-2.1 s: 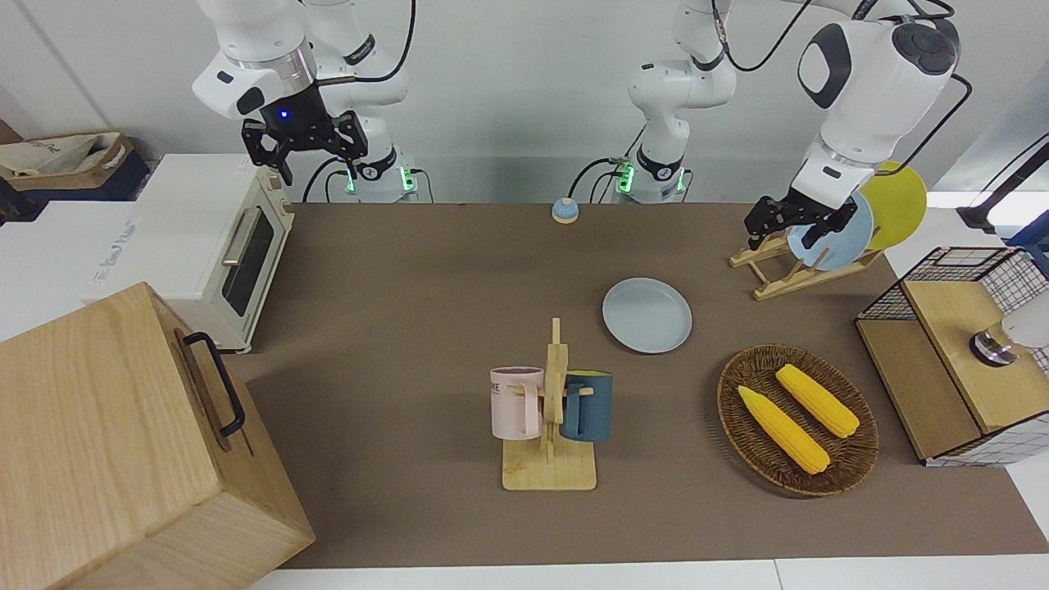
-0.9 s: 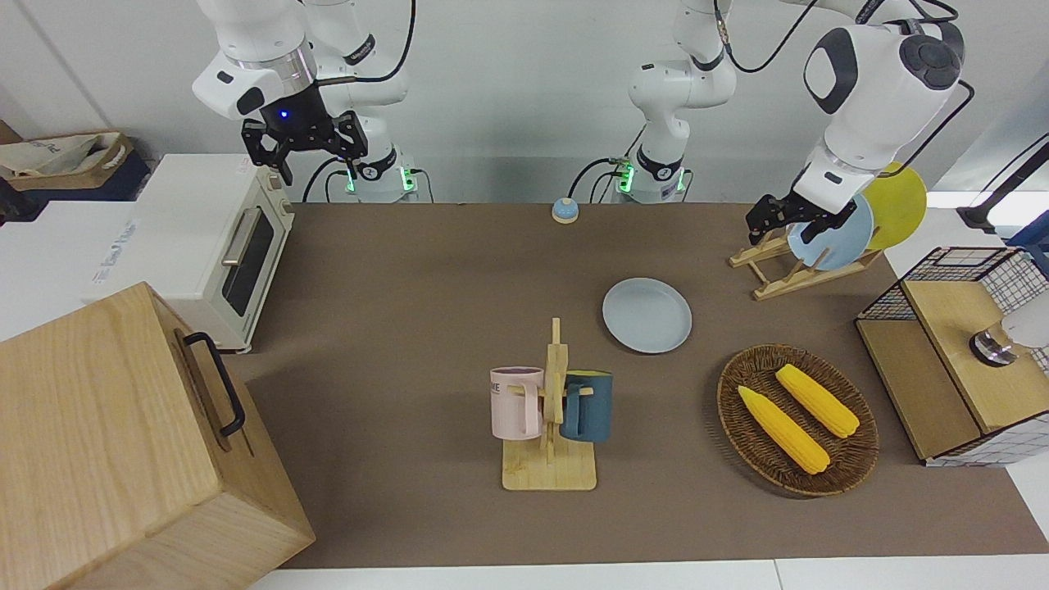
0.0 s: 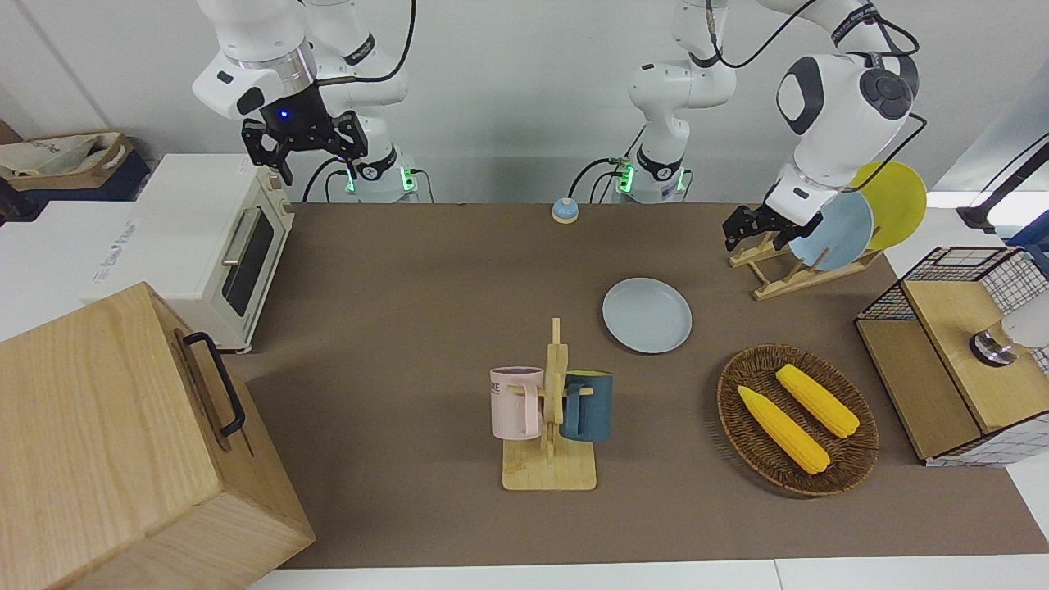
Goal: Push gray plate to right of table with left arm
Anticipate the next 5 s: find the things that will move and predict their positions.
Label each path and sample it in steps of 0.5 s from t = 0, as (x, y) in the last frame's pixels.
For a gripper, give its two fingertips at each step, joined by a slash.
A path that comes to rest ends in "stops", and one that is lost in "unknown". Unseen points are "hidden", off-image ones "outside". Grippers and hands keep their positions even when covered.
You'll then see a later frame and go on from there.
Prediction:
gray plate: (646, 315) (646, 315) (646, 315) (646, 315) (646, 315) (646, 315) (645, 315) (644, 316) (640, 315) (634, 313) (601, 310)
robot's left gripper: (730, 247)/(774, 246) (711, 250)/(753, 248) (689, 261)/(728, 258) (679, 277)/(715, 270) (670, 290)/(703, 280) (663, 298)/(693, 287) (662, 300)/(688, 291) (663, 301)/(678, 296) (670, 300)/(672, 299) (668, 300)/(668, 299) (632, 294)/(633, 294)

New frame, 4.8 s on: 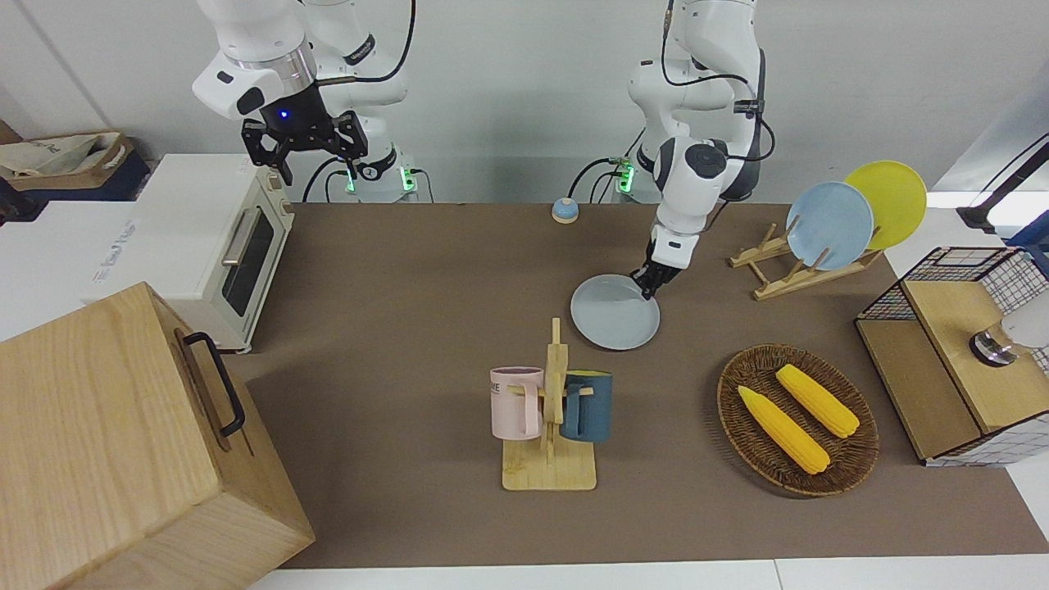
gray plate: (615, 311) (580, 308) (545, 308) (509, 311) (474, 313) (447, 307) (431, 295) (408, 290) stops
robot's left gripper: (647, 297)/(648, 297) (612, 290)/(613, 290) (571, 292)/(572, 291) (536, 295)/(537, 294) (507, 294)/(508, 294) (482, 290)/(483, 289) (466, 278)/(467, 278) (443, 275)/(444, 275) (440, 278)/(445, 276) (430, 284)/(461, 271) (442, 276)/(479, 260)

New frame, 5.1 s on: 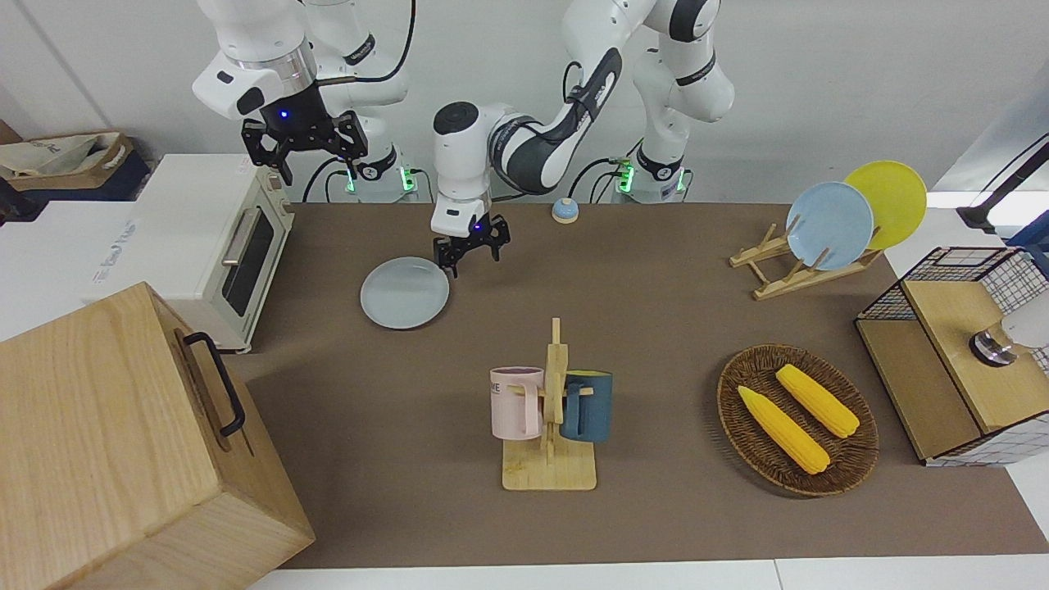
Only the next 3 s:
robot's left gripper: (456, 276)/(494, 260) (517, 265)/(559, 250) (598, 244)/(644, 230) (678, 227)/(727, 216) (717, 227)/(766, 220) stops

